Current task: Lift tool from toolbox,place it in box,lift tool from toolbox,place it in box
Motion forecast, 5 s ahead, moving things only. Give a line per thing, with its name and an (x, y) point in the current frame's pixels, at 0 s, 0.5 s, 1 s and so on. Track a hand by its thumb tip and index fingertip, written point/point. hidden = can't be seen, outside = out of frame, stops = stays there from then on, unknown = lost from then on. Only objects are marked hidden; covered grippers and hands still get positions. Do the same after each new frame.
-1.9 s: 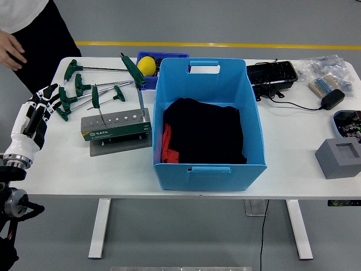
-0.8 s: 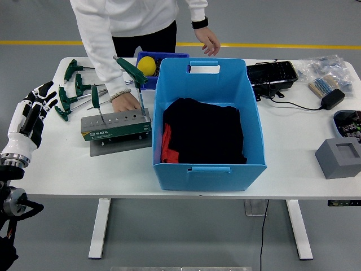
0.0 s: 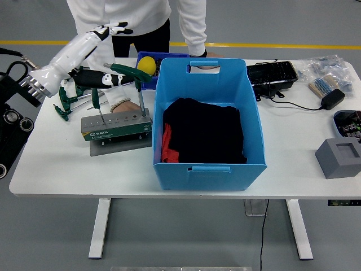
large green T-handle hex key: (135, 88) (136, 88) (136, 88) (136, 88) (137, 88) (137, 88) (136, 88) (137, 88) (138, 88) (141, 85) (142, 80)
white and black robot hand: (133, 79)/(132, 31) (148, 109)/(156, 66) (143, 104)/(149, 68) (142, 101)/(141, 68) (146, 102)/(141, 70) (149, 99)/(141, 69) (148, 97)/(136, 70) (151, 95)/(136, 71) (152, 95)/(136, 71) (156, 92)/(139, 68) (156, 81)/(140, 60)

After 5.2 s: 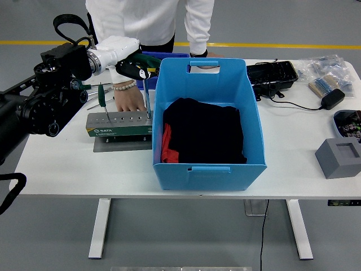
large green T-handle hex key: (143, 76) (147, 54) (159, 32) (195, 77) (203, 112) (210, 132) (234, 160) stops
small green T-handle hex key: (103, 102) (100, 101) (95, 101) (95, 102) hidden hidden hidden (96, 105) stops
white and black robot hand: (156, 75)/(140, 55) (159, 50)/(143, 30) (172, 27)/(155, 7) (207, 75)/(197, 52) (212, 115)/(209, 91) (215, 130)/(216, 104) (228, 111)/(227, 88) (192, 84)/(188, 59) (131, 87)/(122, 62) (115, 116)/(113, 93) (107, 130)/(105, 109)
human hand with bead bracelet on the left: (144, 110)/(136, 115) (142, 109)/(136, 115) (138, 106)/(135, 114) outside outside outside outside (124, 112)/(114, 116) stops
human hand with black watch on the right: (202, 67)/(217, 67) (202, 67)/(217, 67) (204, 66)/(218, 65) (169, 37)/(170, 38) (167, 40)/(170, 42) (204, 62)/(220, 62) (203, 64)/(218, 65) stops

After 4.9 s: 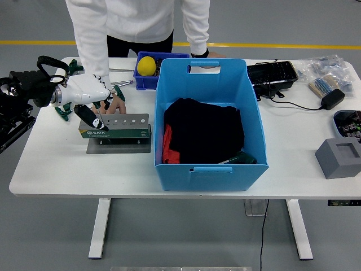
small green T-handle hex key: (97, 106) (98, 106) (96, 107) (96, 109) (99, 104) (106, 93) (120, 73) (151, 81) (189, 116) (205, 139) (183, 161)
white and black robot hand: (108, 129)/(107, 108) (103, 132)/(100, 112) (104, 133)/(94, 115) (106, 133)/(92, 113) (111, 123)/(97, 102) (117, 108)/(104, 88) (134, 83)/(115, 67) (165, 90)/(148, 74) (196, 128)/(189, 109) (190, 158)/(203, 131) (178, 141)/(189, 113)
human hand with bead bracelet on the left: (125, 113)/(112, 117) (125, 113)/(112, 117) (125, 113)/(112, 117) (123, 116)/(112, 119) (124, 116)/(113, 120) (122, 116)/(112, 119) (105, 103)/(96, 107) (61, 67)/(53, 73) outside outside outside
human hand with black watch on the right: (203, 66)/(218, 66) (203, 66)/(218, 66) (203, 66)/(218, 66) (203, 66)/(218, 66) (203, 66)/(218, 66) (203, 66)/(218, 66) (203, 65)/(218, 65) (189, 56)/(201, 56) (145, 41)/(151, 40) (64, 31)/(71, 33) (2, 41)/(8, 43)

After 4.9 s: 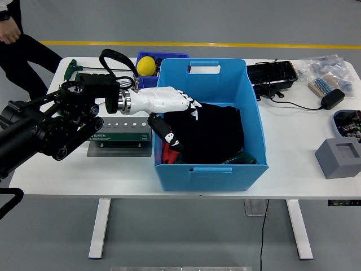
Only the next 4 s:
white and black robot hand: (183, 150)/(197, 119) (157, 106)/(159, 89) (122, 94)/(124, 85) (103, 93)/(110, 84) (97, 97)/(105, 89) (86, 90)/(91, 83) (77, 88)/(84, 83) (73, 91)/(80, 87) (75, 94)/(80, 89)

